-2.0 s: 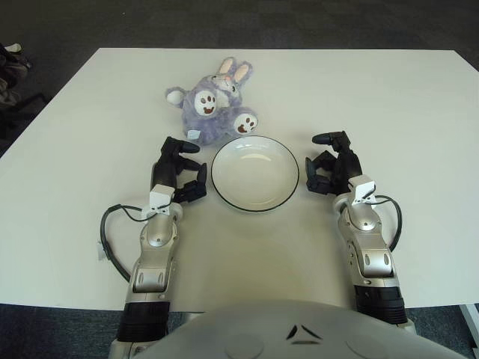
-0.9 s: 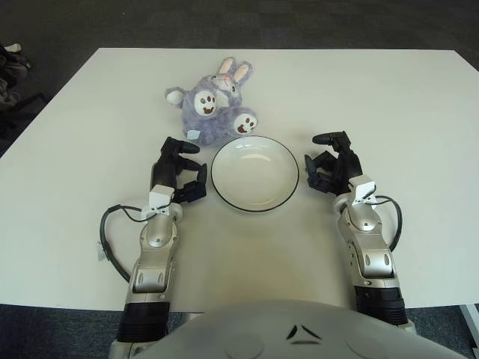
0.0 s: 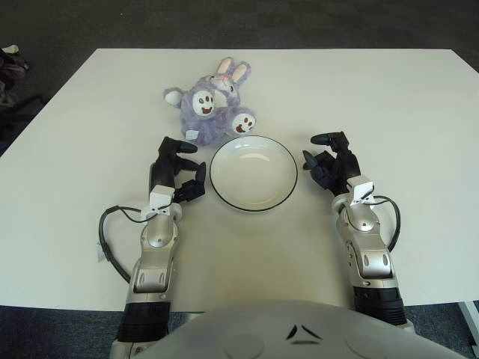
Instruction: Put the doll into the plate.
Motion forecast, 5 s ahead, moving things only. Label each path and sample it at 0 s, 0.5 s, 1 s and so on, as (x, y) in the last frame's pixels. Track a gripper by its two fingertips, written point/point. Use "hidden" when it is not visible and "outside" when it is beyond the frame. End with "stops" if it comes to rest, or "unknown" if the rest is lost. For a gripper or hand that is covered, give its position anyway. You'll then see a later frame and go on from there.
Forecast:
purple plush rabbit: (213, 105) (213, 105) (213, 105) (213, 105) (215, 104) (218, 103) (217, 104) (203, 105) stops
white plate with dark rim: (254, 174) (254, 174) (254, 174) (254, 174) (256, 172) (258, 171) (257, 172) (245, 173) (240, 177) stops
left gripper: (204, 162)/(197, 150) (204, 162)/(198, 150) (207, 161)/(198, 149) (204, 162)/(183, 135) (202, 159)/(169, 123) (199, 156)/(155, 112) (207, 152)/(166, 104) (214, 141)/(185, 87) (214, 138)/(193, 84) (210, 138)/(196, 83) (210, 136)/(197, 82)

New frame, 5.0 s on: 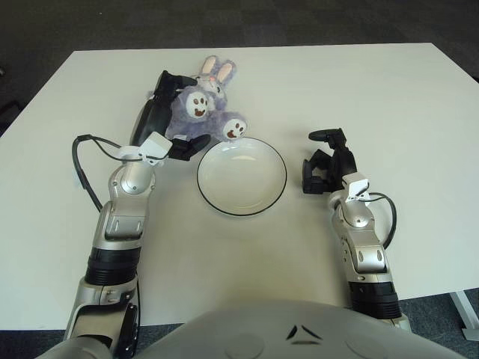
purple plush rabbit: (201, 107) (201, 107) (201, 106) (199, 105) (197, 105) (197, 105) (193, 110) (190, 114) stops
left gripper: (210, 136)/(197, 82) (208, 131)/(193, 78) (205, 116)/(185, 71) (196, 107)/(179, 77) (192, 108)/(178, 80) (191, 108)/(179, 82) (187, 111)/(173, 83) stops
right gripper: (305, 159)/(308, 136) (305, 159)/(308, 136) (305, 159)/(308, 136) (305, 159)/(308, 136) (305, 160)/(308, 137) (305, 160)/(307, 137) (304, 159)/(306, 137) (302, 153)/(303, 142) stops

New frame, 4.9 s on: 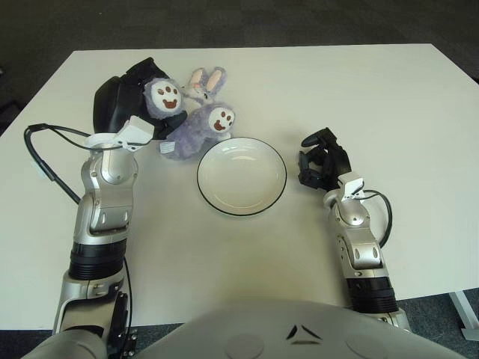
purple plush rabbit: (189, 114) (189, 112) (188, 110) (188, 107) (187, 105) (181, 105) (174, 105) (166, 105) (162, 105) stops
left gripper: (186, 112)/(171, 82) (185, 108)/(169, 78) (185, 103)/(168, 74) (186, 95)/(168, 67) (185, 90)/(166, 62) (176, 90)/(157, 61) (164, 90)/(146, 62) (150, 92)/(133, 64) (142, 94)/(130, 65) (141, 91)/(128, 60) (142, 83)/(123, 52)

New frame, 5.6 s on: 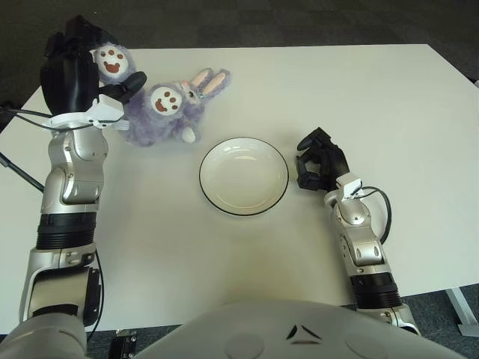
purple plush rabbit: (159, 104) (158, 113) (162, 118) stops
left gripper: (144, 74)/(117, 42) (141, 67)/(106, 20) (142, 69)/(105, 16) (146, 78)/(114, 26) (156, 82)/(128, 34) (166, 89)/(137, 42) (169, 98)/(139, 50) (159, 100)/(123, 48) (149, 94)/(106, 38) (143, 103)/(109, 51) (146, 117)/(121, 70)
right gripper: (297, 156)/(297, 149) (297, 156)/(297, 149) (297, 156)/(297, 149) (297, 156)/(297, 149) (298, 154)/(299, 148) (301, 145)/(302, 138) (301, 139)/(305, 130) (297, 134)/(302, 123) (293, 128)/(298, 117) (289, 128)/(295, 116) (287, 125)/(293, 113)

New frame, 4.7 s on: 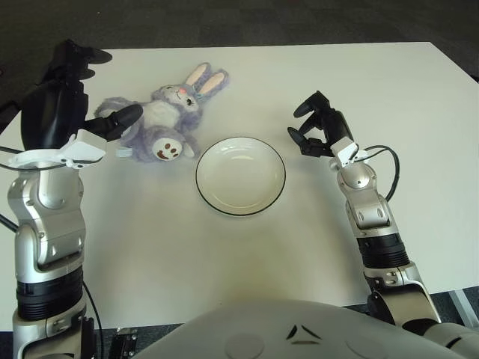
purple plush rabbit: (161, 119) (162, 119) (162, 119) (166, 119) (168, 120) (168, 119) (169, 119) (176, 114) (190, 105) (206, 103) (217, 108)
left gripper: (141, 107)/(112, 57) (148, 123)/(126, 76) (156, 132)/(129, 75) (163, 137)/(139, 79) (163, 139)/(143, 85) (157, 137)/(141, 98) (152, 137)/(142, 105) (162, 133)/(154, 98) (182, 122)/(177, 87) (204, 119)/(207, 83) (217, 125)/(219, 86)
right gripper: (288, 128)/(294, 116) (286, 123)/(293, 111) (285, 123)/(292, 111) (284, 115)/(291, 103) (283, 112)/(291, 99) (283, 110)/(291, 97) stops

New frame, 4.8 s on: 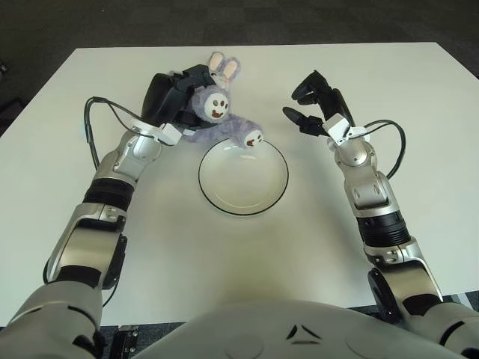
purple plush rabbit: (214, 105) (222, 111) (236, 123) (243, 133) (236, 136) (232, 133) (231, 131) (232, 130) (233, 131) stops
white plate with dark rim: (243, 176) (244, 177) (255, 191) (264, 211) (263, 215) stops
left gripper: (215, 123)/(216, 87) (222, 127)/(224, 86) (218, 135)/(225, 89) (213, 143)/(222, 99) (207, 153)/(216, 112) (207, 152)/(217, 116) (207, 150)/(218, 115) (207, 149)/(222, 114) (208, 148)/(228, 119) (212, 145)/(232, 117) (217, 142)/(236, 116)
right gripper: (283, 108)/(292, 97) (282, 107)/(292, 97) (280, 99)/(290, 89) (276, 100)/(286, 90) (277, 100)/(287, 89) (275, 103)/(282, 87) (275, 114)/(275, 77) (271, 126)/(261, 77) (269, 131)/(248, 83) (265, 130)/(242, 87) (261, 129)/(236, 92)

